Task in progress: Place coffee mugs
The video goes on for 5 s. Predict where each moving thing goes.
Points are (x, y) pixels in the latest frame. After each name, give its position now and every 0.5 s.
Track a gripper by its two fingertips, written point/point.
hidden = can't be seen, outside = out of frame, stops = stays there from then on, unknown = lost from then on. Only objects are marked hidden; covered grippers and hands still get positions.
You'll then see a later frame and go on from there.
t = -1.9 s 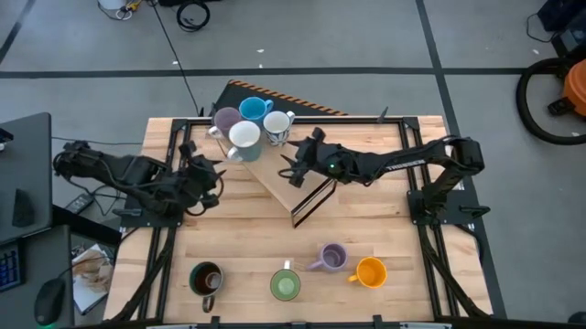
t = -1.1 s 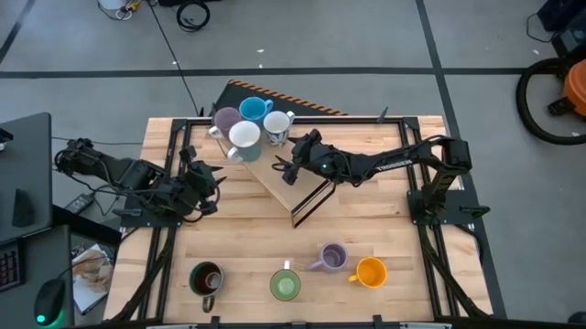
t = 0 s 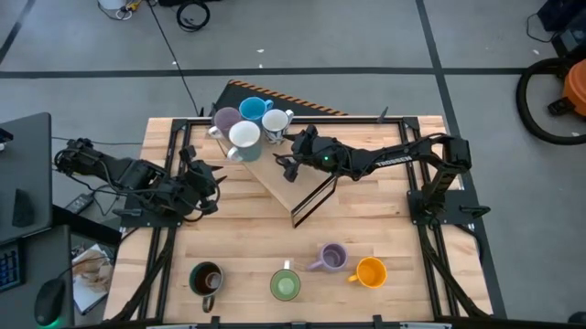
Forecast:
robot's left gripper: (223, 168)/(227, 176) (223, 166)/(226, 173) (226, 159)/(230, 167) (226, 159)/(230, 167) (226, 160)/(230, 168) (226, 172)/(228, 179) (226, 188)/(228, 196) (227, 180)/(230, 187) (241, 174)/(242, 183) stops
robot's right gripper: (274, 153)/(283, 136) (269, 166)/(276, 148) (255, 176)/(263, 158) (249, 164)/(258, 150) (250, 160)/(258, 147) (258, 178)/(263, 163) (300, 195)/(299, 177) (337, 239)/(332, 223) (342, 251)/(338, 234) (338, 269)/(334, 253) (337, 267)/(333, 257)

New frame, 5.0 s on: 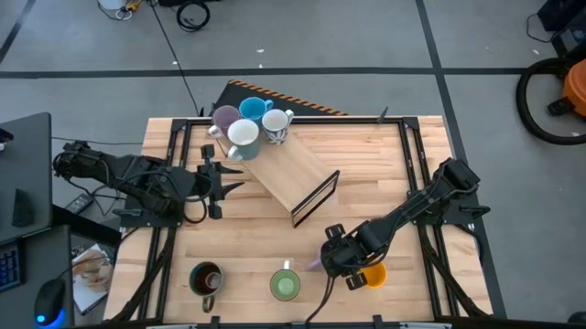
lavender mug: (331, 258) (324, 247) (317, 236) (308, 222) (291, 197) (274, 173) (269, 167) (267, 167) (265, 164) (263, 161) (263, 159)
robot's left gripper: (243, 172)/(245, 181) (243, 173)/(244, 182) (243, 173)/(244, 182) (243, 173)/(245, 182) (244, 167)/(245, 176) (233, 157)/(236, 166) stops
robot's right gripper: (337, 267)/(333, 257) (335, 257)/(334, 255) (341, 254)/(340, 252) (323, 229)/(321, 227) (300, 195)/(298, 193) (286, 179)/(285, 177) (283, 178)/(281, 176) (283, 174)/(279, 169) (276, 169)/(272, 161) (271, 168)/(268, 159) (273, 165)/(270, 156)

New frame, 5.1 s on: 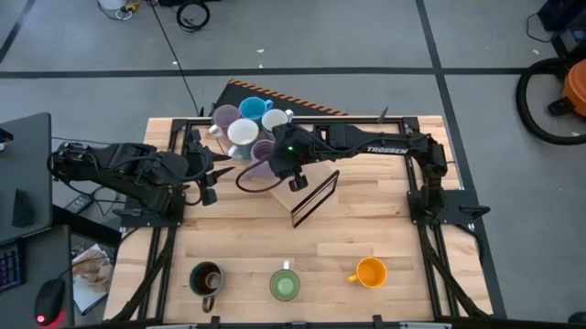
yellow mug: (370, 272) (370, 272) (370, 272) (370, 272) (370, 272) (370, 272) (366, 269) (354, 257) (340, 241) (335, 236) (345, 231)
robot's left gripper: (232, 158)/(234, 167) (231, 159)/(233, 168) (231, 158)/(234, 166) (237, 154)/(239, 163) (237, 153)/(239, 163) (237, 153)/(239, 163) (237, 153)/(239, 163) (237, 154)/(239, 163) (242, 156)/(244, 166) stops
robot's right gripper: (274, 167)/(271, 157) (290, 190)/(285, 178) (323, 223)/(318, 210) (346, 257)/(343, 243) (361, 267)/(359, 254) (361, 267)/(360, 256) (361, 261)/(360, 256) (348, 244)/(348, 243) (330, 229)/(329, 227) (334, 229)/(334, 227) (345, 229)/(345, 227)

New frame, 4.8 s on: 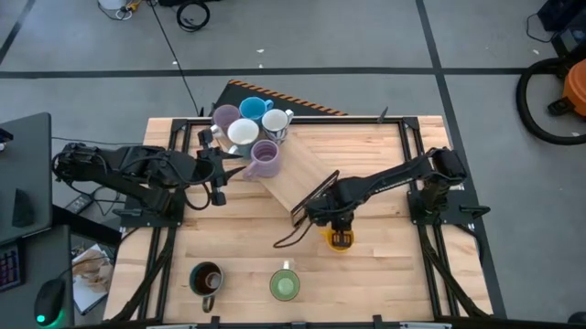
yellow mug: (338, 237) (354, 222) (365, 209) (365, 204) (365, 205) (365, 205) (364, 203) (361, 200) (359, 204) stops
robot's right gripper: (341, 229)/(341, 227) (361, 225)/(361, 224) (372, 201)/(373, 200) (369, 195)/(373, 190) (377, 209)/(378, 200) (378, 217)/(375, 209) (372, 222)/(371, 221) (352, 218)/(354, 215) (353, 218)/(356, 211) (369, 217)/(364, 208) (366, 215)/(364, 212)

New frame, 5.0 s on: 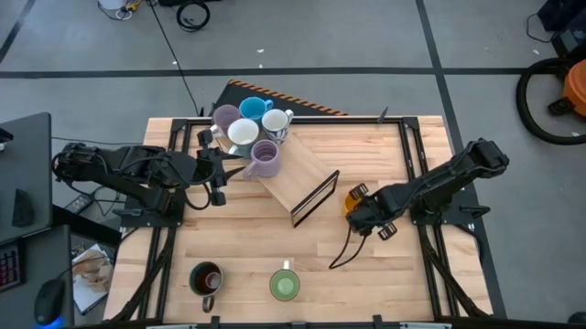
yellow mug: (358, 205) (357, 197) (347, 177) (324, 162) (299, 148) (297, 145) stops
robot's left gripper: (243, 157)/(245, 166) (243, 157)/(245, 166) (243, 158)/(245, 167) (244, 157)/(246, 166) (243, 155)/(246, 164) (243, 155)/(246, 164) (243, 155)/(246, 164) (243, 155)/(246, 164) (243, 155)/(246, 164) (241, 165)/(243, 174) (243, 188)/(243, 197)
robot's right gripper: (366, 215)/(364, 212) (362, 211)/(361, 210) (354, 189)/(354, 188) (334, 165)/(334, 164) (307, 158)/(307, 157) (303, 156)/(302, 154) (298, 156)/(297, 153) (290, 157)/(290, 153) (296, 152)/(296, 147) (314, 152)/(315, 148) (304, 166)/(305, 162)

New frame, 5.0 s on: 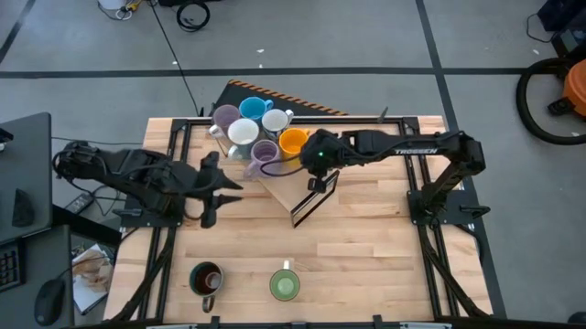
dark green mug: (206, 281) (206, 281) (206, 281) (206, 281) (206, 281) (207, 279) (208, 277) (218, 261) (250, 213) (270, 186) (276, 186)
robot's left gripper: (243, 188)/(243, 197) (240, 212)/(238, 222) (246, 228)/(245, 236) (229, 255)/(231, 262) (217, 278)/(222, 283) (219, 282)/(225, 285) (221, 278)/(227, 281) (227, 272)/(228, 274) (250, 225)/(251, 227) (268, 200)/(268, 202) (274, 196)/(274, 198)
robot's right gripper: (304, 166)/(305, 162) (299, 162)/(299, 158) (301, 169)/(301, 165) (318, 178)/(318, 174) (322, 148)/(323, 143) (325, 147)/(325, 142) (325, 148)/(325, 144) (325, 148)/(326, 144) (326, 151)/(327, 146) (329, 161)/(329, 157) (329, 167)/(329, 163)

